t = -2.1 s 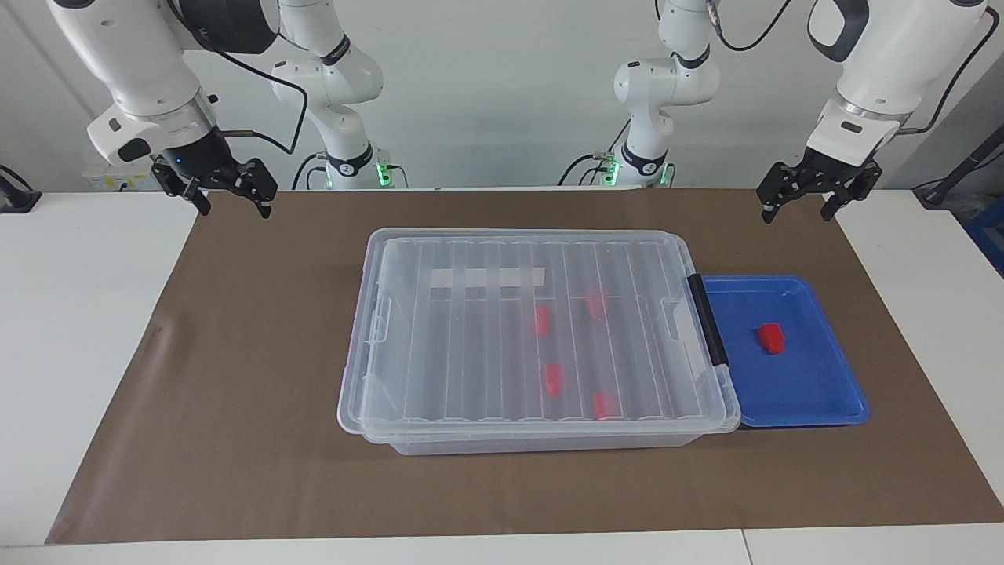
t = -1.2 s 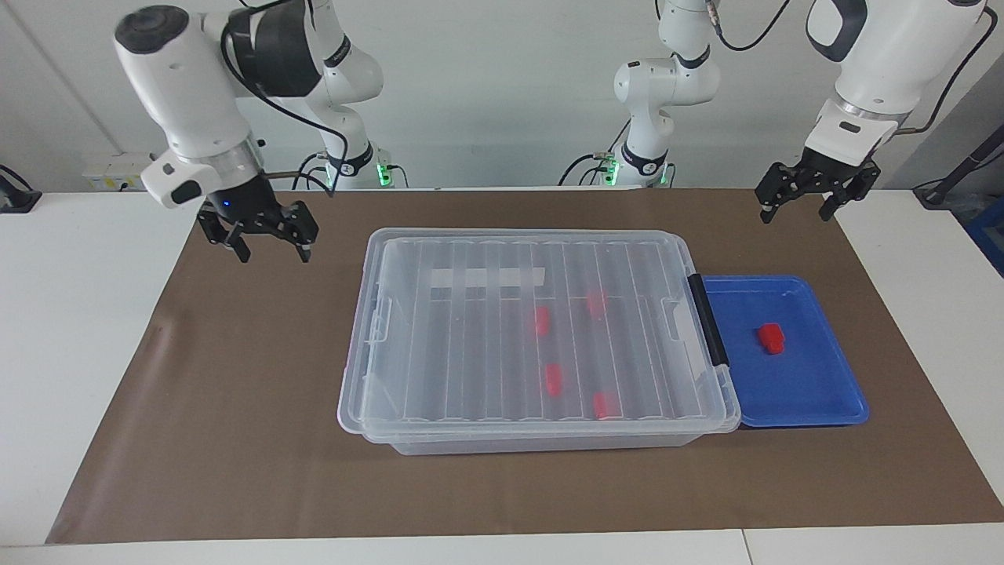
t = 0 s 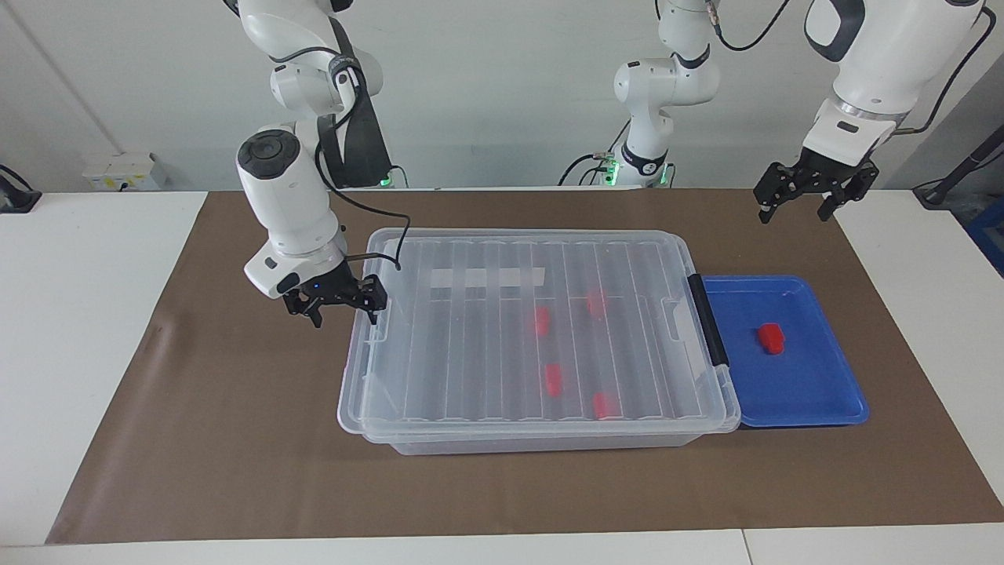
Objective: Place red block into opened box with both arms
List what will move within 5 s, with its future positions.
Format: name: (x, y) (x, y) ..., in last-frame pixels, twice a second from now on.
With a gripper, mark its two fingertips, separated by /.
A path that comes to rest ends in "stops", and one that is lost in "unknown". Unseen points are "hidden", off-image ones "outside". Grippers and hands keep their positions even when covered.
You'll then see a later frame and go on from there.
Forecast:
clear plastic lid: (535, 330) (534, 330) (502, 330) (470, 330) (450, 330) (434, 330) (425, 330) (416, 330) (409, 330) stops
red block: (770, 337) (770, 337) (770, 337) (770, 337) (770, 337) (770, 337) (771, 337) (772, 337) (777, 334) (779, 323) (741, 313)
robot's left gripper: (769, 218)/(823, 215) (770, 219)/(824, 216) (773, 220)/(828, 217) (788, 263)/(837, 256) (770, 304)/(813, 297) (765, 330)/(805, 322) (756, 339)/(794, 331) (753, 340)/(782, 334) (762, 335)/(777, 332) (769, 324)/(782, 319) (748, 304)/(756, 295)
robot's right gripper: (321, 323)/(372, 321) (306, 325)/(358, 324) (282, 325)/(335, 326) (255, 322)/(308, 326) (234, 317)/(288, 323) (220, 313)/(273, 321) (207, 311)/(260, 320) (203, 309)/(256, 319) (198, 308)/(252, 318) (193, 307)/(247, 317) (195, 291)/(250, 301)

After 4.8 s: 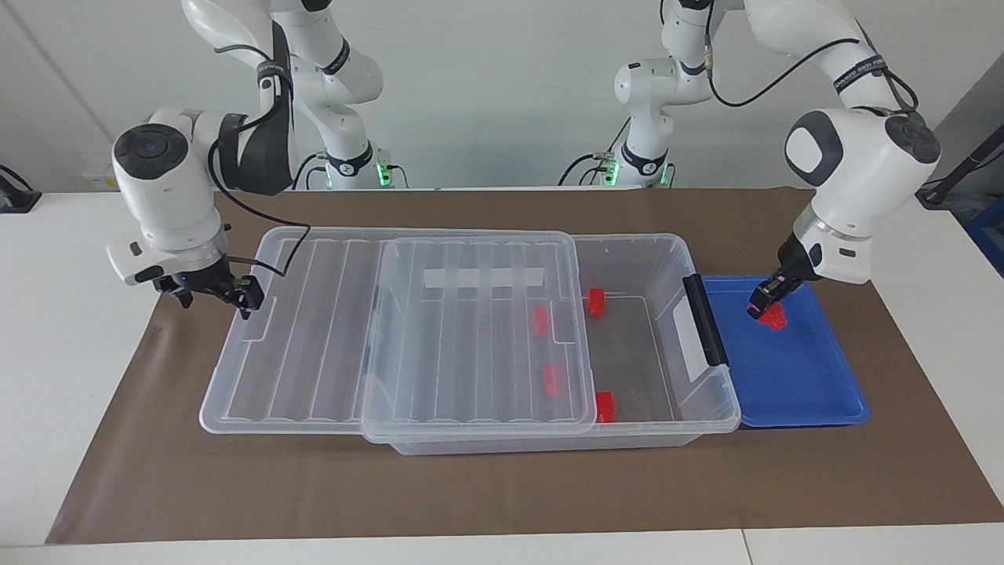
red block: (772, 315) (707, 311) (656, 310) (637, 324) (630, 349) stops
robot's left gripper: (757, 315)/(768, 307) (711, 302)/(719, 293) (627, 314)/(639, 307) (629, 329)/(642, 323) (618, 352)/(631, 347) (616, 354)/(637, 345) (615, 356)/(644, 336) (631, 332)/(648, 302) (658, 310)/(663, 276) (726, 251)/(744, 222) (737, 245)/(765, 220)
robot's right gripper: (190, 303)/(245, 314) (197, 259)/(252, 267) (195, 210)/(250, 219) (199, 212)/(254, 220) (211, 213)/(267, 220) (211, 213)/(267, 220) (212, 214)/(267, 221) (208, 221)/(259, 223) (193, 246)/(197, 246) (186, 293)/(186, 293) (213, 324)/(214, 324)

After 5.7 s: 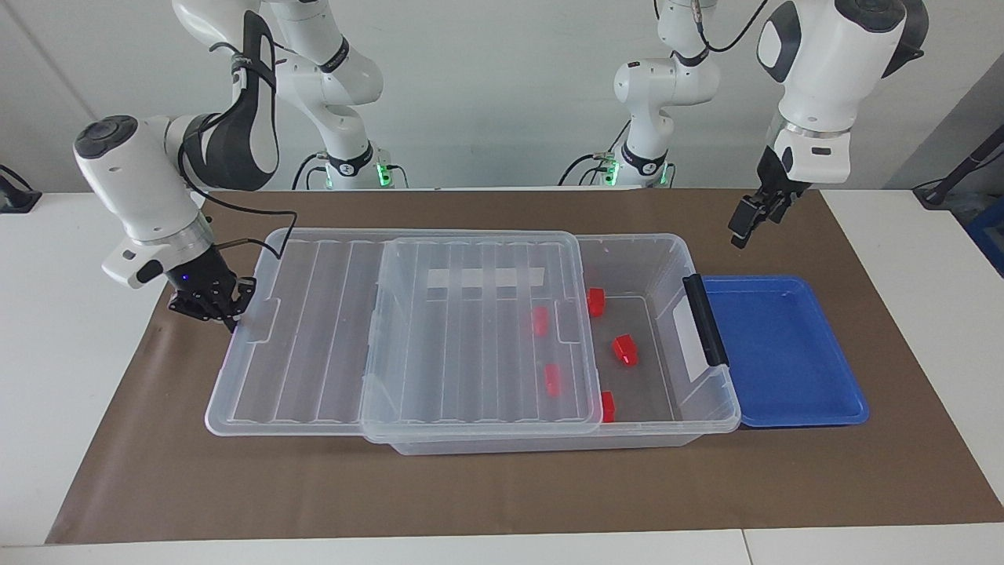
clear plastic lid: (411, 330) (428, 330) (445, 330) (461, 330) (478, 330) (495, 330) (512, 330) (527, 330) (535, 330) stops
robot's left gripper: (739, 244)/(770, 220) (742, 243)/(777, 220) (742, 243)/(777, 220) (743, 241)/(782, 221) (743, 241)/(783, 221) (743, 241)/(783, 221) (743, 239)/(788, 224) (743, 239)/(788, 224) (743, 238)/(791, 225) (763, 232)/(816, 227) (754, 231)/(806, 228)
robot's right gripper: (237, 329)/(238, 328) (237, 329)/(238, 329) (241, 329)/(241, 329) (250, 329)/(251, 329) (285, 328)/(286, 328) (314, 326)/(315, 326) (336, 323)/(337, 322) (349, 320)/(349, 320) (357, 319)/(358, 319) (339, 317)/(339, 317) (263, 279)/(285, 277)

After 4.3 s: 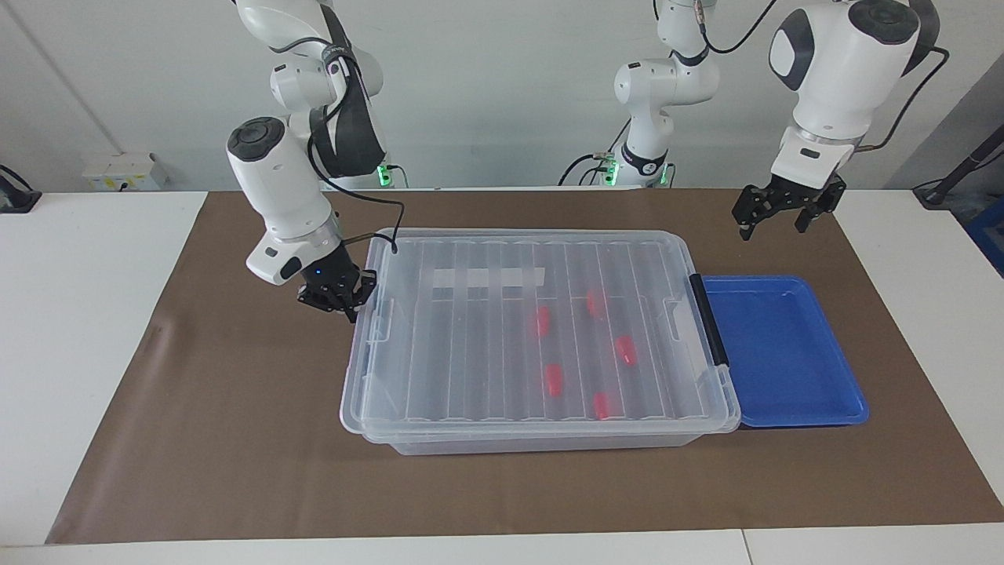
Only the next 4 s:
robot's right gripper: (355, 319)/(356, 319) (298, 298)/(301, 298) (214, 240)/(262, 241) (187, 208)/(243, 213) (197, 210)/(253, 213) stops

